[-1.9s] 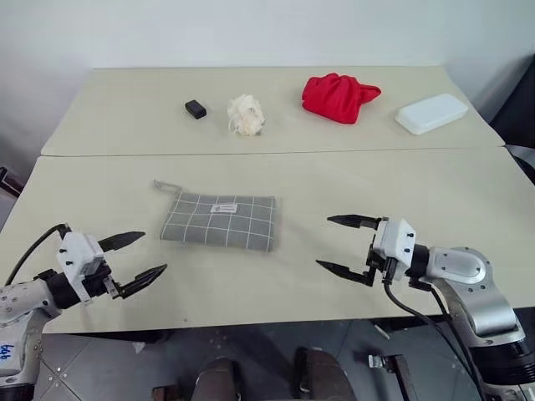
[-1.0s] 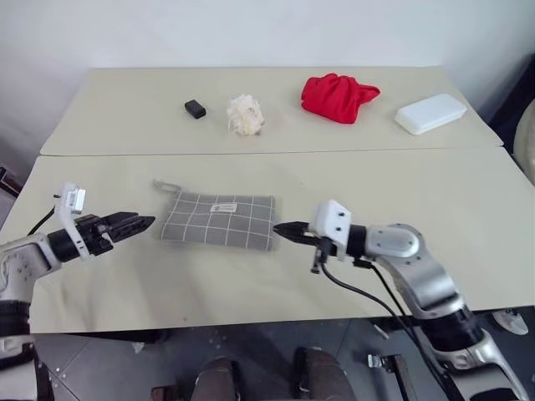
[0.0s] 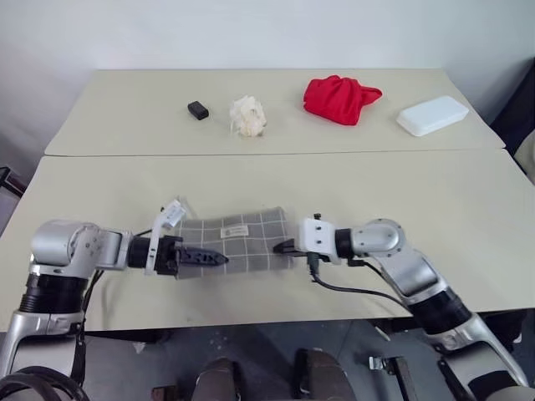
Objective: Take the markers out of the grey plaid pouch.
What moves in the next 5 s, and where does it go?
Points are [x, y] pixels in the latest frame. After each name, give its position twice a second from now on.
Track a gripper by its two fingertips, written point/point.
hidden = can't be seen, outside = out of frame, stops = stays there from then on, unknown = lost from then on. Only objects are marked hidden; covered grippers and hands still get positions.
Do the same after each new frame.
grey plaid pouch: [233, 245] [252, 255] [249, 255] [250, 250] [252, 226] [254, 202] [255, 197] [251, 198] [250, 195] [260, 194] [266, 199]
left gripper: [222, 257]/[229, 260] [236, 258]/[243, 260] [210, 241]/[218, 244] [215, 239]/[223, 242] [218, 219]/[225, 223] [221, 199]/[227, 204] [232, 204]/[237, 209] [237, 211]/[240, 217] [240, 210]/[239, 216] [239, 211]/[242, 217] [232, 214]/[239, 220]
right gripper: [273, 247]/[273, 250] [295, 258]/[294, 261] [293, 258]/[292, 261] [292, 251]/[291, 255] [290, 218]/[286, 228] [288, 184]/[282, 201] [265, 177]/[251, 199] [248, 190]/[232, 208] [246, 194]/[239, 201] [273, 176]/[271, 179] [319, 161]/[316, 164]

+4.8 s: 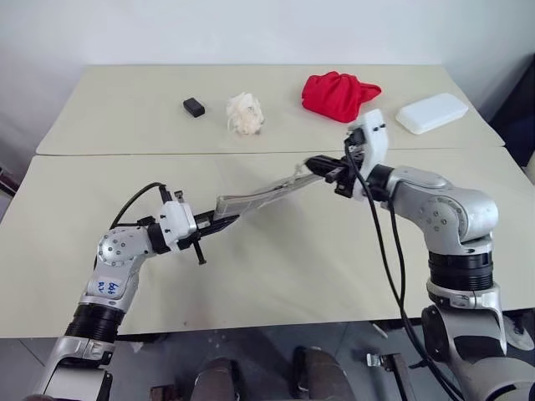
grey plaid pouch: [267, 194] [264, 206] [265, 213] [282, 215] [305, 221] [306, 223] [304, 224] [303, 228] [294, 219] [286, 218] [278, 220]
left gripper: [232, 209]/[240, 216] [230, 221]/[238, 227] [231, 226]/[240, 231] [244, 222]/[252, 227] [259, 222]/[267, 228] [261, 225]/[269, 232] [261, 227]/[269, 234] [262, 232]/[269, 240] [261, 232]/[268, 241] [258, 235]/[265, 243] [255, 239]/[262, 246]
right gripper: [307, 160]/[304, 163] [337, 161]/[334, 164] [358, 160]/[353, 168] [366, 155]/[358, 174] [348, 176]/[343, 191] [315, 212]/[312, 218] [299, 220]/[298, 228] [285, 228]/[286, 237] [274, 218]/[275, 236] [267, 218]/[269, 237] [261, 221]/[265, 238]

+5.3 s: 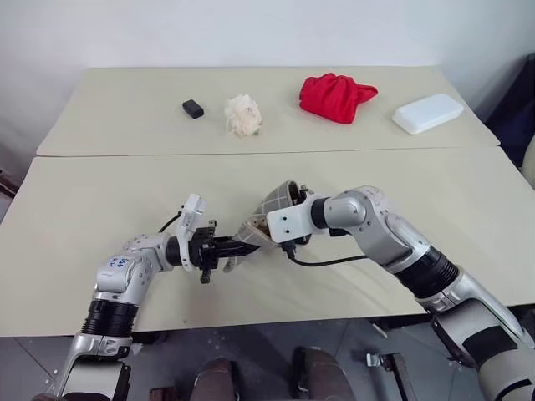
grey plaid pouch: [273, 221] [282, 221] [286, 223] [287, 221] [283, 224] [288, 220] [296, 221] [306, 224] [311, 226] [309, 225] [306, 224]
left gripper: [253, 241]/[260, 247] [252, 233]/[259, 239] [250, 232]/[257, 238] [251, 231]/[258, 237] [242, 234]/[250, 241] [248, 229]/[255, 236] [262, 231]/[269, 238] [279, 235]/[286, 241] [284, 234]/[290, 240] [281, 230]/[288, 236] [279, 230]/[286, 236]
right gripper: [257, 222]/[262, 239] [274, 214]/[277, 233] [281, 218]/[280, 235] [282, 209]/[279, 233] [319, 189]/[316, 235] [288, 216]/[288, 231] [288, 220]/[289, 231] [288, 226]/[291, 235] [285, 228]/[291, 242] [289, 223]/[295, 243] [286, 223]/[291, 239]

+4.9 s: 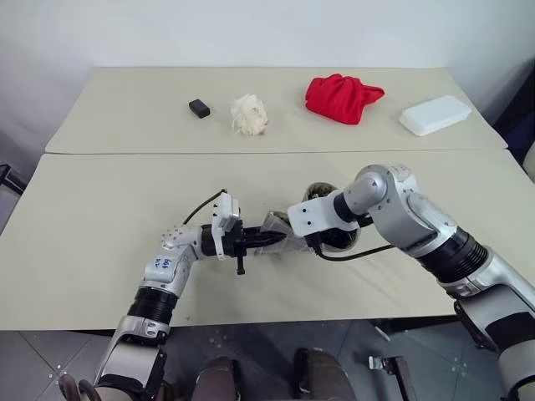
green-capped marker: hidden hidden [329, 209] [401, 233] [446, 256] [445, 261] [446, 262] [446, 262] hidden hidden hidden
left gripper: [280, 230]/[287, 236] [276, 230]/[283, 236] [272, 230]/[279, 236] [267, 232]/[274, 238] [265, 234]/[272, 241] [268, 233]/[276, 239] [273, 231]/[281, 237] stops
right gripper: [284, 226]/[289, 241] [296, 211]/[297, 231] [307, 196]/[305, 221] [382, 213]/[374, 232] [420, 195]/[411, 221] [362, 192]/[358, 210] [303, 219]/[303, 226] [288, 222]/[292, 237] [284, 221]/[290, 240] [280, 223]/[287, 240] [279, 224]/[284, 236]

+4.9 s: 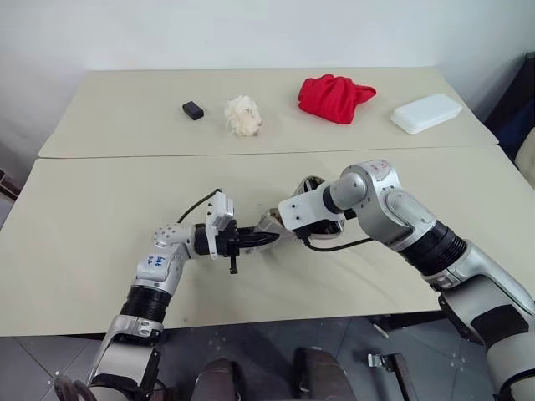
grey plaid pouch: [298, 218] [300, 217] [303, 224] [307, 230] [309, 235] [312, 228] [314, 221] [308, 219] [304, 219] [304, 221] [309, 223]
right gripper: [278, 224]/[283, 236] [283, 226]/[287, 234] [289, 226]/[292, 235] [294, 227]/[297, 236] [303, 223]/[305, 231] [306, 223]/[307, 231] [308, 222]/[308, 230] [290, 222]/[291, 234] [278, 220]/[279, 236] [276, 221]/[278, 237] [281, 227]/[283, 236]

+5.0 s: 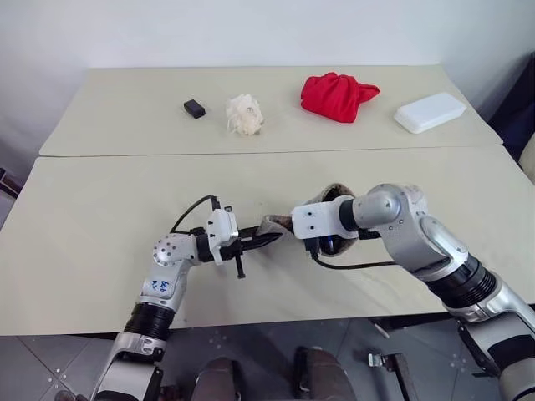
grey plaid pouch: [309, 223] [313, 227] [313, 232] [313, 231] [311, 226] [307, 226] [302, 232] [296, 239] [295, 242] [295, 245] [294, 248]
left gripper: [276, 227]/[283, 234] [277, 229]/[283, 236] [274, 233]/[281, 241] [275, 233]/[282, 241] [271, 230]/[278, 237] [265, 232]/[272, 238] [259, 236]/[266, 243] [254, 241]/[260, 248] [254, 243]/[261, 251] [255, 245]/[262, 253] [257, 246]/[263, 256]
right gripper: [281, 227]/[283, 236] [289, 230]/[290, 237] [287, 236]/[288, 243] [292, 234]/[292, 240] [291, 243]/[292, 248] [294, 246]/[296, 257] [306, 233]/[308, 257] [319, 221]/[320, 258] [308, 230]/[307, 255] [287, 238]/[286, 254] [266, 246]/[266, 254]

